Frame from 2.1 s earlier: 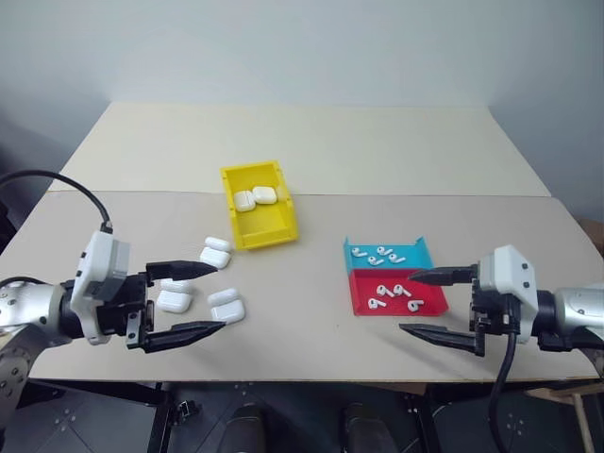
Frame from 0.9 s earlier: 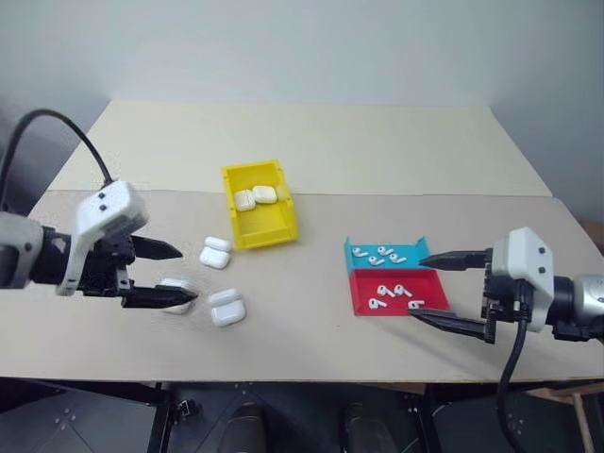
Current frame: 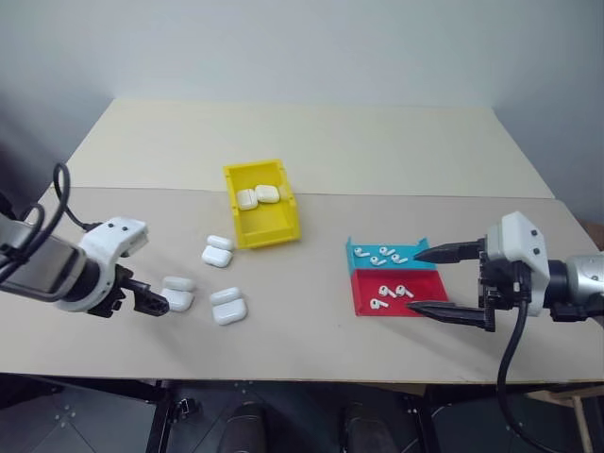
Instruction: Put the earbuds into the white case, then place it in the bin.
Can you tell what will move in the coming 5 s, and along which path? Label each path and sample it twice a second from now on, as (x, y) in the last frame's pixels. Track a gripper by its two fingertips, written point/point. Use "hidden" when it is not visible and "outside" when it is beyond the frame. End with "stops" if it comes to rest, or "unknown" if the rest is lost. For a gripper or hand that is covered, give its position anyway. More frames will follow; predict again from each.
white earbud charging case: (176, 295) (176, 295) (176, 295) (176, 295) (182, 292) (179, 285) (163, 243) (203, 190) (259, 248) (282, 284) (289, 295)
left gripper: (151, 288)/(167, 310) (177, 282)/(200, 294) (177, 286)/(201, 298) (170, 291)/(192, 307) (175, 291)/(199, 306) (168, 287)/(194, 297) (154, 247)/(184, 259) (205, 190)/(227, 216) (262, 234)/(273, 286) (287, 264)/(290, 323) (295, 274)/(299, 335)
right gripper: (413, 257)/(406, 305) (414, 260)/(409, 308) (420, 261)/(412, 310) (420, 261)/(412, 310) (417, 269)/(408, 319) (414, 272)/(405, 321) (407, 271)/(400, 319) (410, 264)/(401, 312) (424, 272)/(418, 312) (419, 290)/(420, 314) (417, 291)/(414, 313)

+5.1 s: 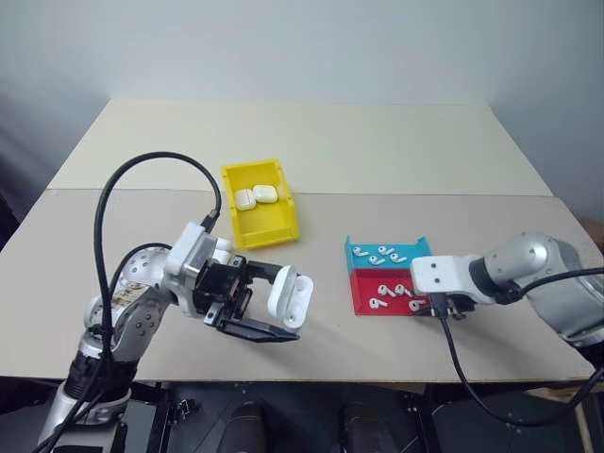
white earbud charging case: (291, 297) (292, 298) (293, 298) (302, 276) (313, 248) (320, 243) (324, 248) (323, 243) (320, 243) (317, 246) (314, 246)
white earbud: (417, 306) (417, 306) (417, 308) (386, 268) (347, 218) (331, 220) (331, 230) (332, 233) (328, 233) (324, 236) (321, 235)
left gripper: (296, 277)/(300, 337) (298, 277)/(302, 338) (298, 277)/(303, 338) (306, 259)/(313, 314) (316, 236)/(325, 284) (323, 232)/(334, 280) (326, 235)/(337, 284) (326, 230)/(336, 279) (323, 231)/(333, 279) (320, 234)/(331, 282) (317, 233)/(329, 281)
right gripper: (416, 291)/(412, 313) (415, 296)/(413, 315) (415, 303)/(413, 315) (384, 263)/(379, 276) (343, 211)/(335, 226) (328, 212)/(320, 227) (330, 220)/(321, 238) (367, 208)/(357, 240) (398, 215)/(398, 242) (383, 239)/(388, 256) (387, 247)/(390, 260)

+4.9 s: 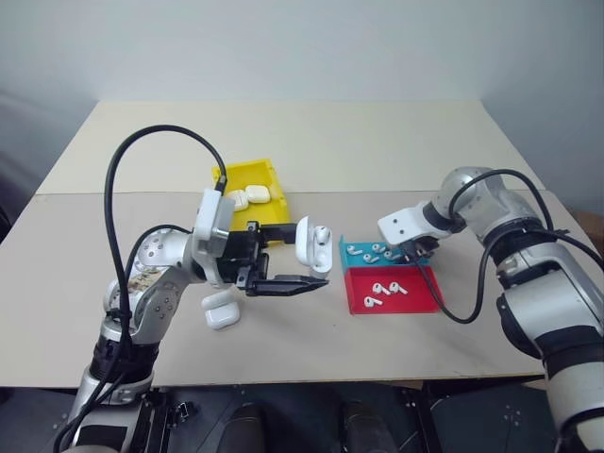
white earbud charging case: (314, 246) (311, 247) (310, 246) (321, 231) (333, 216) (333, 217) (335, 217) (342, 220) (350, 225) (344, 223) (306, 189)
white earbud: (322, 235) (319, 236) (317, 235) (329, 219) (341, 206) (341, 206) (342, 206) (349, 210) (358, 215) hidden hidden
white earbud: (392, 256) (392, 256) (395, 252) (379, 220) (355, 197) (341, 220) (341, 226) (348, 229) (357, 232) hidden hidden
left gripper: (317, 233)/(329, 281) (314, 234)/(327, 282) (312, 233)/(325, 281) (323, 219)/(336, 266) (335, 207)/(347, 252) (335, 208)/(347, 253) (336, 209)/(348, 253) (343, 211)/(354, 255) (351, 215)/(360, 257) (342, 209)/(351, 248) (301, 184)/(318, 213)
right gripper: (387, 246)/(390, 260) (387, 250)/(390, 260) (392, 246)/(394, 257) (377, 215)/(374, 228) (352, 193)/(343, 208) (339, 209)/(330, 236) (354, 221)/(345, 260) (340, 208)/(336, 235) (315, 188)/(315, 194) (350, 197)/(350, 203) (379, 186)/(380, 191)

